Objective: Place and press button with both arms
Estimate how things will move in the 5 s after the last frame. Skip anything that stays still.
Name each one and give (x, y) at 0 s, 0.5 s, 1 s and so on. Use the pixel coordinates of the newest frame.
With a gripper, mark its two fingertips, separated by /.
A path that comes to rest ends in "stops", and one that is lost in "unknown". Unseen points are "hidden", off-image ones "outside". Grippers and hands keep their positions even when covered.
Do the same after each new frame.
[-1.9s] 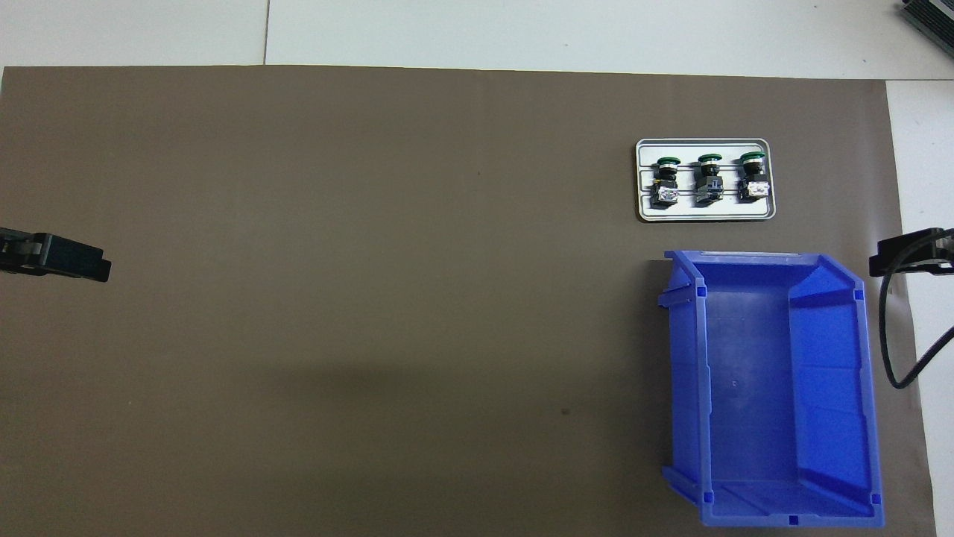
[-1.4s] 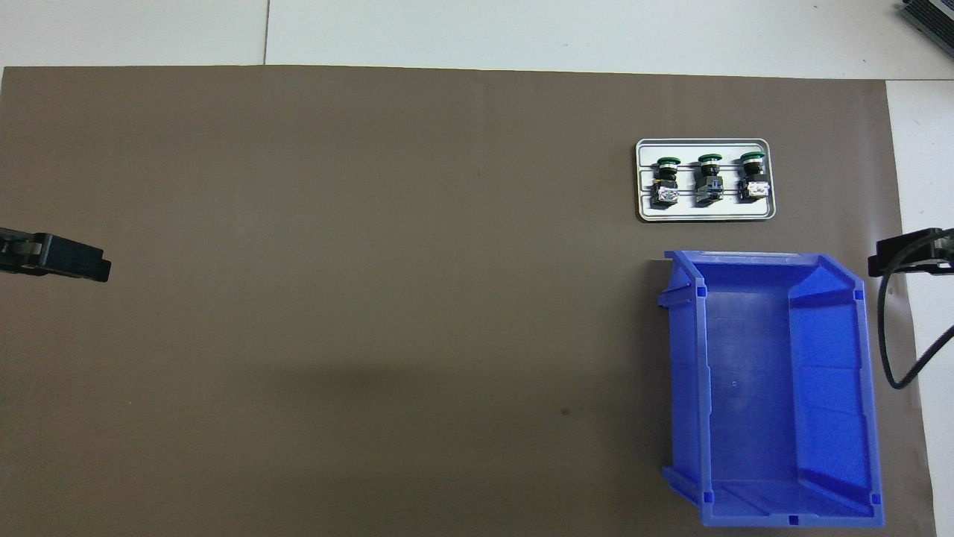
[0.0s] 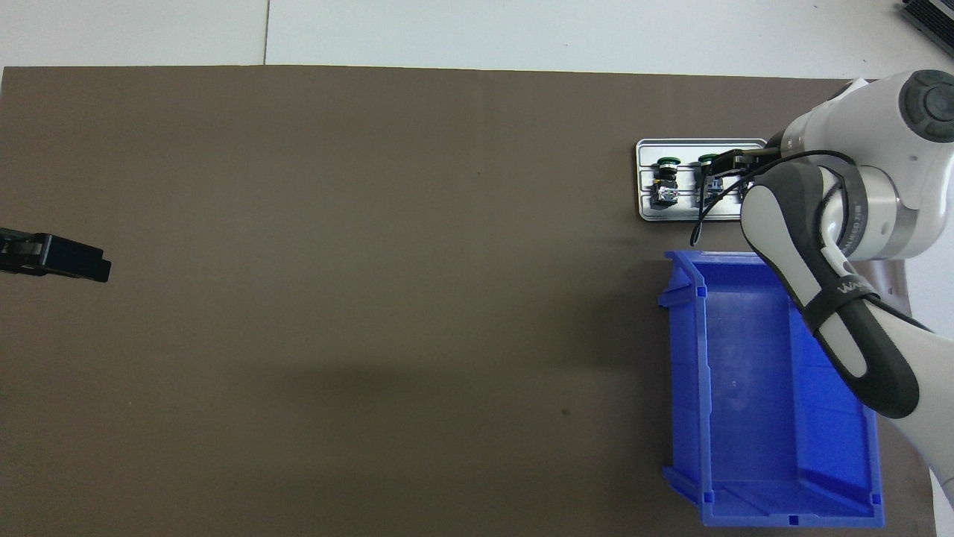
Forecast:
green-capped push button: (710, 179) (710, 179) (710, 179) (710, 179) (710, 179) (710, 178) (687, 171) (653, 161) (620, 152) hidden hidden
robot's right gripper: (776, 173)/(720, 173) (749, 169)/(697, 169) (737, 174)/(687, 172) (735, 180)/(686, 178) (730, 182)/(686, 179) (728, 186)/(688, 184) (719, 175)/(701, 174) (713, 154)/(696, 143) (609, 169)/(602, 150) (511, 219)/(510, 199) (454, 255)/(454, 236)

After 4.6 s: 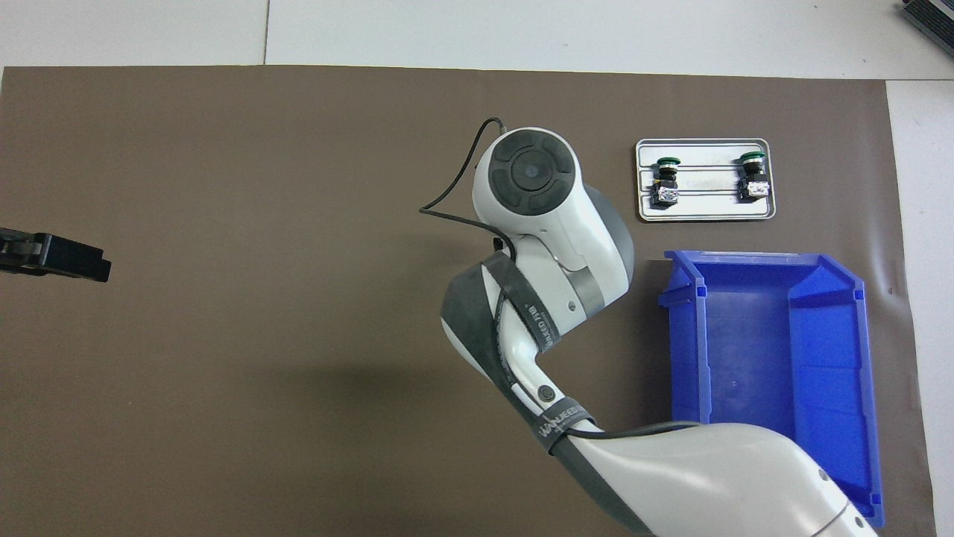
robot's left gripper: (98, 269)/(12, 262) (98, 269)/(12, 262) (98, 269)/(12, 262) (98, 269)/(12, 262) (98, 269)/(12, 262) (98, 269)/(12, 262) (98, 269)/(12, 262) (98, 270)/(13, 262) (151, 271)/(70, 251) (235, 259)/(169, 214) (294, 277)/(257, 213)
robot's right gripper: (503, 226)/(503, 206) (451, 257)/(450, 238) (436, 275)/(436, 257) (438, 285)/(438, 267) (437, 294)/(436, 265) (447, 273)/(436, 218) (553, 219)/(522, 160) (715, 179)/(661, 136) (873, 187)/(799, 164) outside/(886, 228) outside/(878, 249)

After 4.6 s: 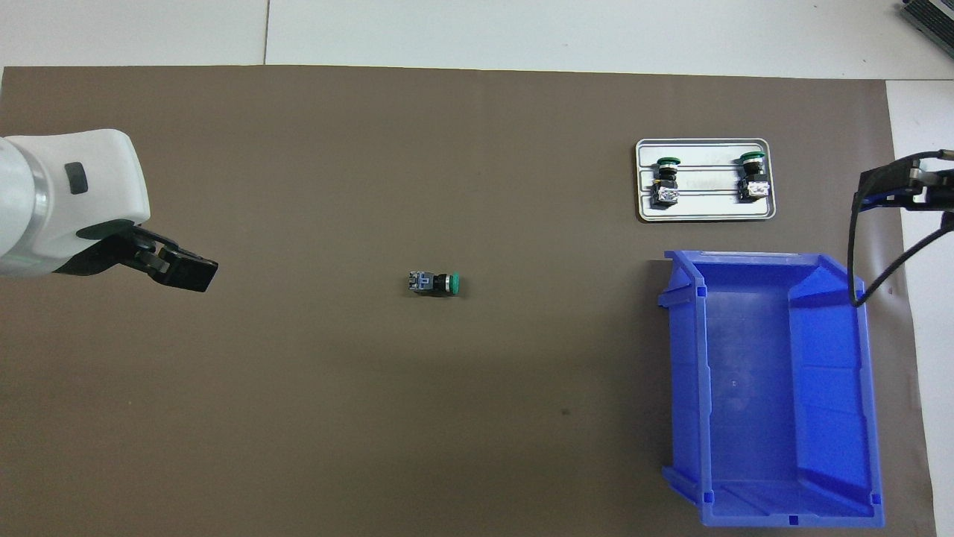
robot's left gripper: (242, 258)/(179, 211) (301, 277)/(267, 213) (364, 275)/(344, 215) (426, 302)/(413, 247) (452, 302)/(440, 251) (472, 308)/(460, 262) (469, 306)/(458, 263) (467, 305)/(458, 268) (463, 303)/(455, 271) (454, 273)/(454, 270) (456, 268)/(455, 265)
robot's right gripper: outside/(890, 237) outside/(877, 250) outside/(869, 253) outside/(868, 253) (952, 261)/(865, 253) (943, 259)/(856, 253) (942, 259)/(855, 253) (946, 260)/(859, 253) (938, 259)/(851, 253) stops

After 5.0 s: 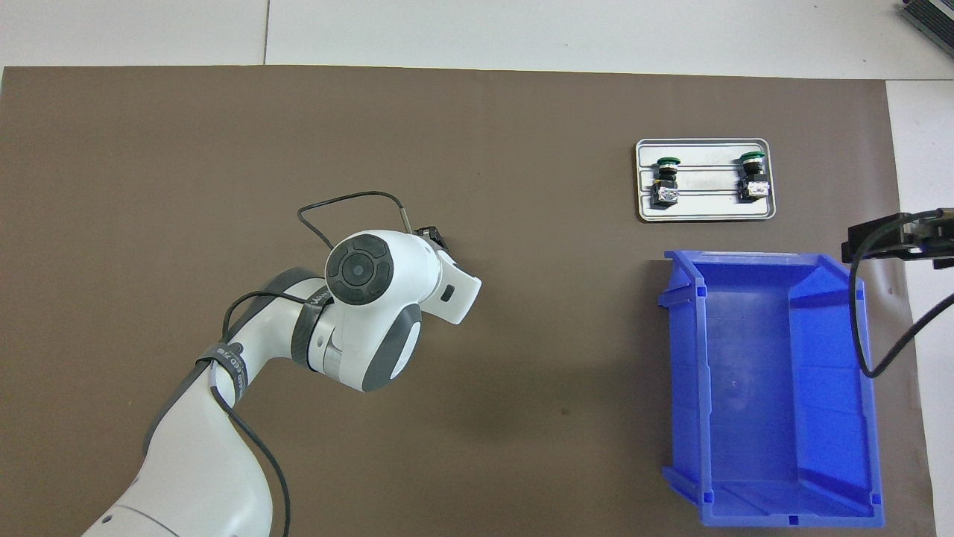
green-capped push button: hidden hidden (425, 273) (413, 274) (407, 276) (403, 272) (400, 250) (400, 232) (398, 241) (401, 258) (402, 269)
robot's left gripper: (456, 268)/(455, 265) (442, 266)/(440, 263) (439, 256)/(436, 255) (425, 260)/(422, 259) (424, 261)/(421, 260) (413, 249)/(410, 249) (412, 225)/(411, 226) (405, 205)/(404, 206) (402, 219)/(402, 220) (403, 233)/(404, 233) (403, 246)/(403, 247)

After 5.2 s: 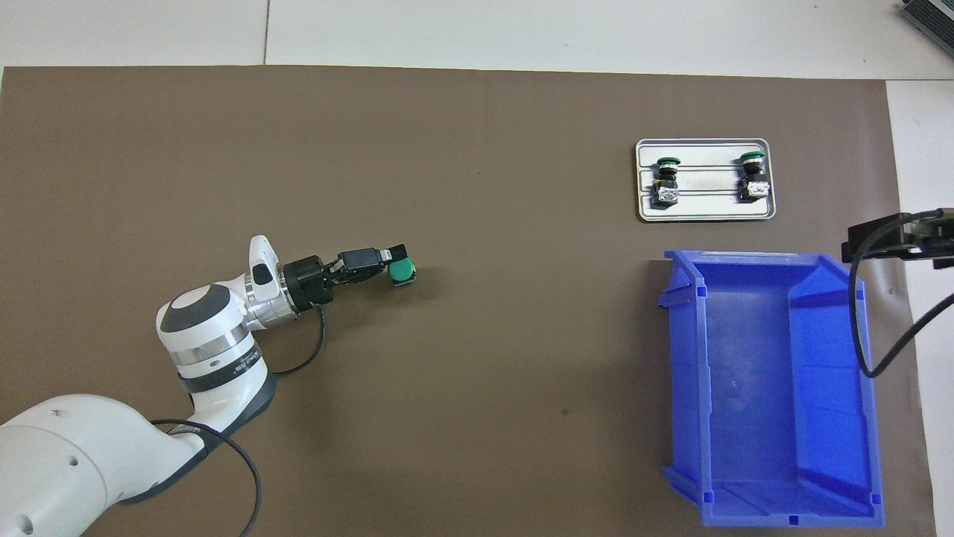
robot's left gripper: (401, 249)/(402, 250) (399, 251)/(399, 252) (395, 252)/(395, 252) (391, 249)/(394, 256) (373, 247)/(373, 254) (353, 236)/(347, 243) (324, 236)/(307, 238) (327, 233)/(311, 230) (377, 245)/(377, 245) (385, 273)/(385, 272) (389, 274)/(388, 274)

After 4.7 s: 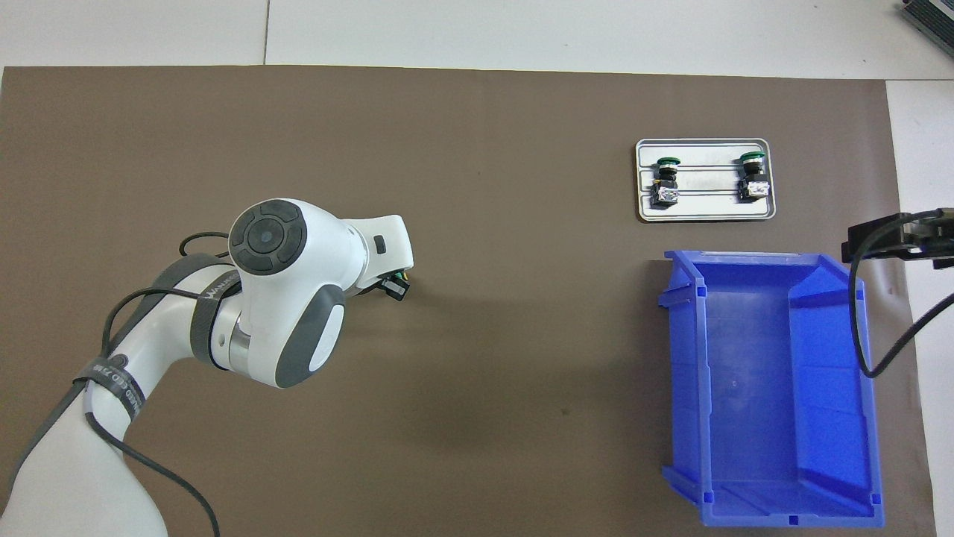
robot's left gripper: (385, 274)/(384, 273) (388, 273)/(388, 273) (387, 268)/(386, 267) (321, 258)/(307, 252) (193, 244)/(126, 230) (73, 222)/outside (74, 248)/outside (76, 259)/outside stops
robot's right gripper: (937, 259)/(850, 253) (937, 259)/(850, 253) (937, 259)/(850, 253) (937, 259)/(850, 253) (937, 259)/(850, 253) (924, 260)/(839, 254) (748, 249)/(669, 248) (547, 263)/(479, 256) (452, 268)/(393, 267) (420, 260)/(364, 262) (419, 263)/(367, 266)

